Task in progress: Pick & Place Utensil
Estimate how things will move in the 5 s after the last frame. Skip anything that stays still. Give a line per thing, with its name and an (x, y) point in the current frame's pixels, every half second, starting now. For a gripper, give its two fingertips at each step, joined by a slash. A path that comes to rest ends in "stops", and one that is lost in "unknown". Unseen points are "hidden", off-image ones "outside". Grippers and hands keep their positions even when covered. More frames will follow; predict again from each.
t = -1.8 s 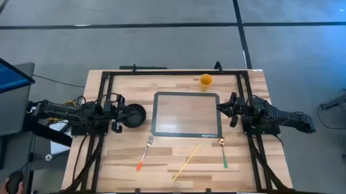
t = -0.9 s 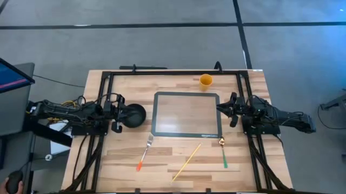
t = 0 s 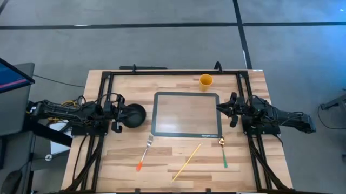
black bowl: (133, 116) (133, 116) (133, 116) (133, 116) (133, 116) (133, 116) (133, 116) (133, 116) (133, 116) (137, 116) (146, 117)
robot's left gripper: (136, 109)/(135, 113) (136, 109)/(135, 113) (136, 109)/(135, 113) (136, 109)/(135, 113) (128, 103)/(127, 107) (135, 110)/(134, 113) (144, 118)/(144, 121) (139, 126)/(139, 129) (135, 126)/(136, 129) (136, 127)/(137, 128) (146, 128)/(146, 129)
robot's right gripper: (216, 108)/(217, 105) (216, 108)/(217, 105) (216, 108)/(217, 105) (216, 108)/(217, 105) (216, 108)/(217, 105) (217, 105)/(218, 103) (220, 97)/(221, 95) stops

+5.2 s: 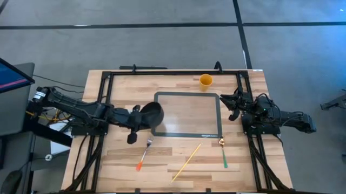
black bowl: (151, 115) (168, 115) (176, 113) (176, 115) (181, 117) stops
robot's left gripper: (151, 127)/(151, 128) (167, 129)/(167, 130) (175, 126)/(175, 126) (176, 127)/(176, 128) (177, 126)/(176, 129) (179, 127)/(178, 131) (164, 110)/(163, 115) (149, 108)/(148, 112) (149, 112)/(148, 116) stops
robot's right gripper: (220, 98)/(220, 95) (220, 97)/(220, 95) (220, 97)/(220, 95) (220, 98)/(220, 95) (220, 98)/(220, 95) (221, 96)/(222, 94) (220, 96)/(220, 94) (203, 98)/(204, 95) (192, 88)/(196, 83) (194, 83)/(200, 79) (193, 85)/(198, 80)

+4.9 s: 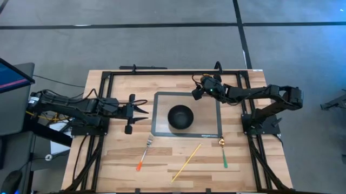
gold spoon with green handle: (223, 152) (223, 152) (223, 152) (223, 152) (223, 152) (223, 152) (223, 152) (223, 152) (224, 152) (220, 151) (213, 145)
robot's left gripper: (149, 114)/(148, 118) (149, 114)/(148, 118) (149, 114)/(148, 118) (149, 114)/(148, 118) (149, 113)/(148, 117) (149, 112)/(149, 116) (150, 106)/(150, 110) stops
robot's right gripper: (194, 83)/(200, 79) (188, 97)/(193, 92) (202, 113)/(207, 108) (208, 134)/(213, 130) (217, 145)/(224, 143) (220, 154)/(227, 151) (223, 156)/(228, 155) (222, 154)/(227, 154) (224, 153)/(228, 152) (223, 151)/(223, 151) (214, 146)/(214, 146)

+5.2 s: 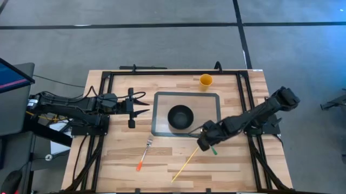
gold spoon with green handle: (209, 141) (195, 131) (191, 121) (184, 123) (181, 123) (180, 122) (180, 122) stops
robot's left gripper: (150, 105)/(150, 109) (150, 105)/(150, 109) (150, 105)/(150, 109) (150, 105)/(150, 109) (155, 120)/(154, 124) (165, 119)/(164, 123) (166, 117)/(165, 121) (166, 117)/(165, 121) (163, 119)/(162, 123) (151, 139)/(151, 142) (144, 149)/(144, 152)
robot's right gripper: (208, 142)/(208, 142) (194, 133)/(195, 133) (191, 122)/(191, 122) (183, 126)/(184, 126) (184, 126)/(184, 126) (178, 124)/(178, 124) (178, 123)/(180, 123) (172, 120)/(174, 120) (171, 116)/(171, 116) (178, 113)/(178, 113) (183, 104)/(183, 104)

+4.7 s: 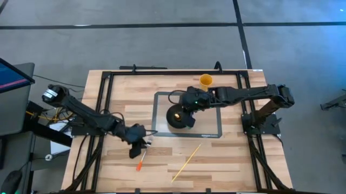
fork with orange handle: (145, 153) (145, 153) (144, 153) (145, 149) (150, 138) (157, 124) (165, 121) (167, 119) (169, 117) stops
robot's left gripper: (146, 145)/(146, 148) (143, 149)/(145, 152) (145, 149)/(147, 152) (148, 148)/(148, 148) (153, 137)/(153, 137) (160, 121)/(160, 121) (170, 119)/(170, 119) (172, 116)/(172, 116) (173, 117)/(173, 117) stops
robot's right gripper: (178, 110)/(178, 110) (186, 105)/(186, 105) (182, 100)/(182, 100) (183, 98)/(183, 98) (184, 100)/(184, 100) (186, 99)/(186, 99) (190, 98)/(190, 97) stops

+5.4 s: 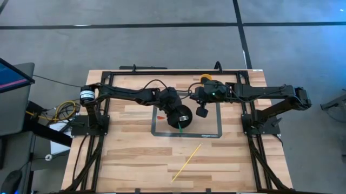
yellow cup: (205, 82) (205, 82) (205, 82) (205, 82) (205, 82) (205, 82) hidden hidden hidden (203, 95) (202, 102)
robot's left gripper: (180, 115)/(180, 117) (179, 107)/(179, 110) (162, 107)/(162, 110) (154, 113)/(154, 116) stops
robot's right gripper: (190, 98)/(190, 98) (187, 110)/(187, 110) (188, 120)/(188, 120) (188, 107)/(188, 107) (191, 94)/(192, 92) (197, 81)/(201, 78) (197, 83)/(201, 80) (200, 83)/(202, 81) (200, 80)/(201, 80) (199, 99)/(199, 99) (199, 104)/(200, 104)

